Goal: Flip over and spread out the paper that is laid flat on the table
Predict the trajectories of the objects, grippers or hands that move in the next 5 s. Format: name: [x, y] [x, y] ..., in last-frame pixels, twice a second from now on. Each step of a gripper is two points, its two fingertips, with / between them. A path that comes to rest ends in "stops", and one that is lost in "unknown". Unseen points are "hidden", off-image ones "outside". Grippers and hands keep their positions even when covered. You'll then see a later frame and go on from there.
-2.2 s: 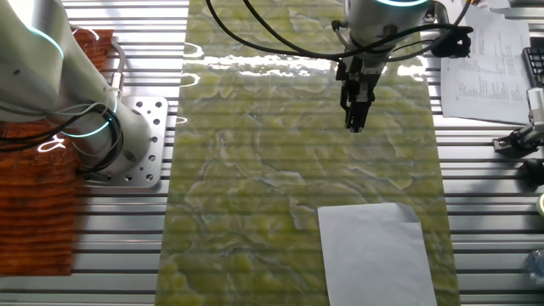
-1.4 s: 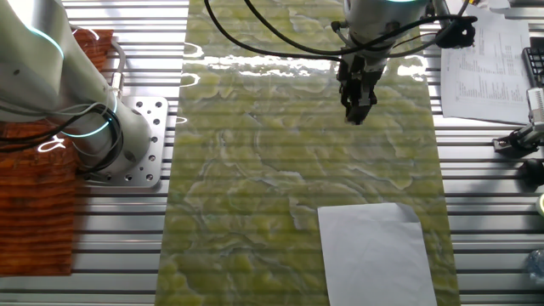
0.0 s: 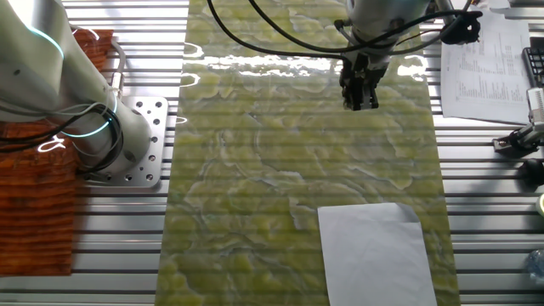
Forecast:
gripper: [349, 105]/[349, 105] [349, 105]/[349, 105] [350, 106]/[350, 106] [358, 113]/[358, 113] [371, 137]/[371, 137] [380, 158]/[380, 158] [380, 161]/[380, 161] [376, 163]/[376, 163] [382, 171]/[382, 171] [390, 182]/[390, 182] [393, 198]/[393, 198]

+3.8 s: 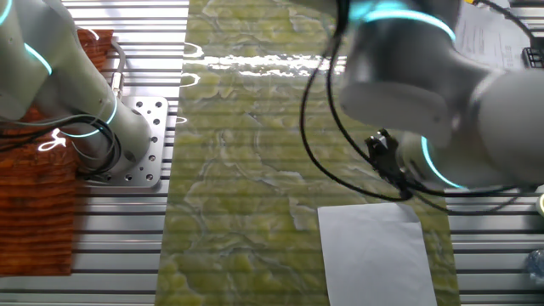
gripper: [377, 167]/[377, 167] [385, 174]/[385, 174] [391, 189]/[391, 189] [395, 203]/[396, 203] [395, 206]/[397, 206] [396, 206]/[398, 206] [395, 206]/[397, 206] [395, 206]/[398, 206] [394, 205]/[401, 206] [397, 201]/[398, 201] [397, 201]/[400, 201]

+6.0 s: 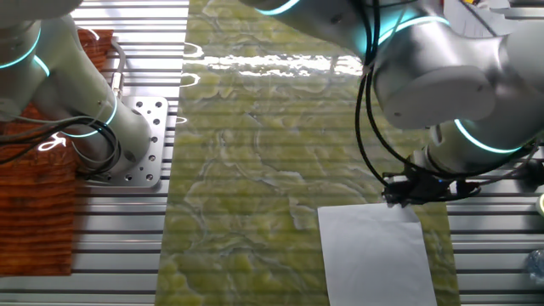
gripper: [392, 202]/[401, 203] [397, 207]/[406, 207] [408, 206]/[417, 205] [406, 207]/[415, 206] [406, 208]/[415, 206] [408, 206]/[417, 205] [408, 206]/[416, 204] [405, 208]/[414, 206] stops

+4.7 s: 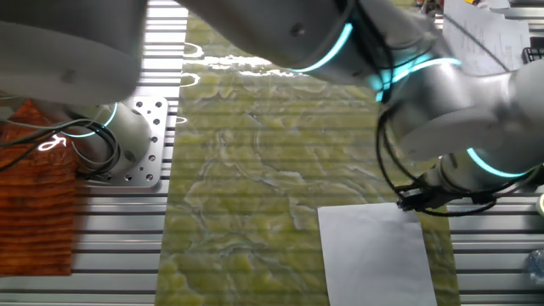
gripper: [406, 207]/[414, 206] [404, 211]/[412, 209] [402, 212]/[411, 210] [405, 208]/[413, 205] [406, 207]/[414, 205] [408, 208]/[409, 207] [414, 216]/[414, 216] [423, 228]/[423, 228] [424, 217]/[424, 217] [420, 208]/[420, 208] [420, 206]/[420, 206]

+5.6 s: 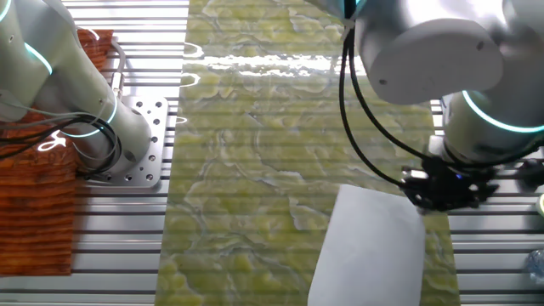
blank white paper sheet: [372, 252] [394, 258] [412, 262] [416, 262] [419, 262] [421, 263] [449, 267] [494, 273] [489, 267] [455, 268] [440, 266]
gripper: [422, 208]/[422, 208] [457, 225]/[457, 225] [480, 227]/[480, 227] [480, 221]/[480, 221] [479, 220]/[479, 220] [480, 221]/[480, 221] [505, 243]/[505, 243] outside [540, 244]/[540, 244] [510, 233]/[510, 233] [480, 223]/[480, 223]

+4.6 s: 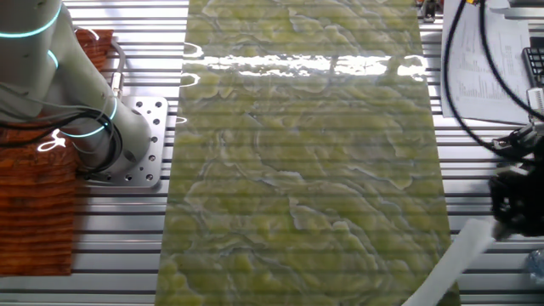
blank white paper sheet: [448, 269] [439, 265] [433, 260] [434, 261] [435, 263] [432, 265] [422, 263] [415, 261] [401, 259] [395, 259] [408, 262]
gripper: [505, 232]/[505, 232] [479, 220]/[479, 220] [472, 216]/[472, 216] [470, 214]/[470, 214] [473, 214]/[473, 214] [468, 214]/[468, 214] [445, 207]/[445, 207] [424, 206]/[424, 206] [424, 202]/[424, 202] [419, 198]/[419, 198] [424, 207]/[424, 207]

